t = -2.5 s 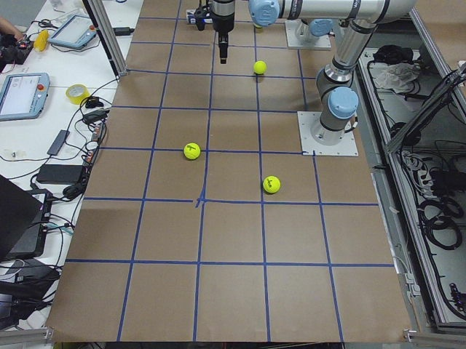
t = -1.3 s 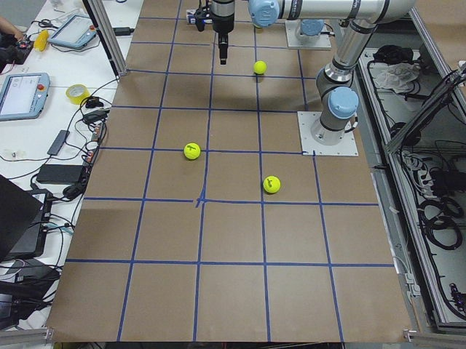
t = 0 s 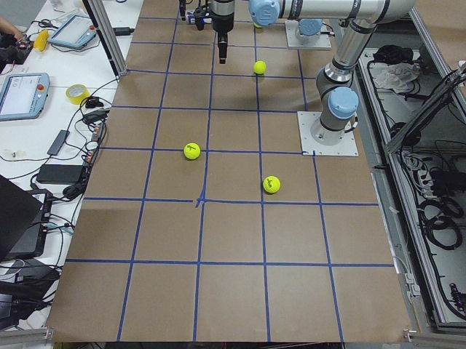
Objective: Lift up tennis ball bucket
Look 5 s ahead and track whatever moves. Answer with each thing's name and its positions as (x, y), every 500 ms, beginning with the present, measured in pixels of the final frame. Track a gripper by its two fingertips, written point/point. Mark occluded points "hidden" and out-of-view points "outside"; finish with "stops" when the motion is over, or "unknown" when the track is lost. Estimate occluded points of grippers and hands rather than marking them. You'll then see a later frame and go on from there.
clear tennis ball can with white label: (201, 17) (201, 17) (200, 17) (198, 17) (196, 19) (196, 38) (198, 56) (201, 69) (199, 73) (197, 77) (197, 78)
left gripper: (183, 20)/(183, 12) (185, 21)/(186, 13) (186, 22)/(187, 14) (183, 23)/(184, 15) (180, 25)/(182, 17) (185, 42)/(196, 40) (189, 60)/(207, 61) (190, 68)/(209, 68) (183, 49)/(203, 50) (176, 31)/(198, 32) outside
right gripper: (222, 63)/(222, 55) (222, 63)/(222, 55) (222, 63)/(222, 54) (221, 63)/(222, 54) (220, 63)/(221, 54) (218, 68)/(219, 59) (217, 72)/(217, 63) (216, 73)/(217, 64) (217, 73)/(217, 64) (217, 73)/(218, 64) (215, 81)/(216, 72)

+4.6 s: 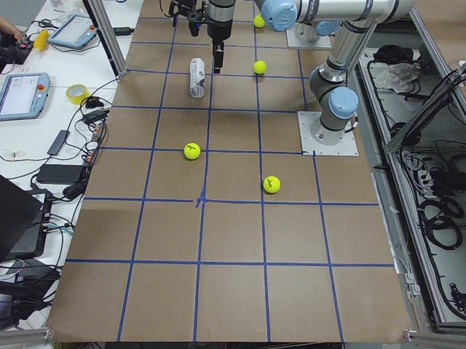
clear tennis ball can with white label: (197, 78) (197, 78) (197, 78) (197, 78) (197, 78) (197, 78) (193, 75) (184, 69) (182, 69) (182, 72) (182, 74)
right gripper: (217, 73)/(218, 64) (215, 84)/(215, 74) (210, 94)/(210, 84) (198, 103)/(198, 93) (197, 101)/(198, 91) (198, 98)/(198, 88) (194, 91)/(194, 82) (185, 80)/(185, 71) (181, 72)/(181, 64) (179, 65)/(180, 58) (179, 61)/(180, 53)

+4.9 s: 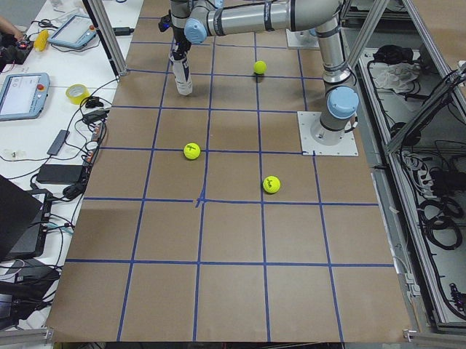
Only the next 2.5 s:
right gripper: (178, 60)/(178, 53) (185, 62)/(185, 55) (188, 62)/(188, 54) (192, 61)/(192, 53) (195, 61)/(195, 52) (207, 71)/(207, 61)

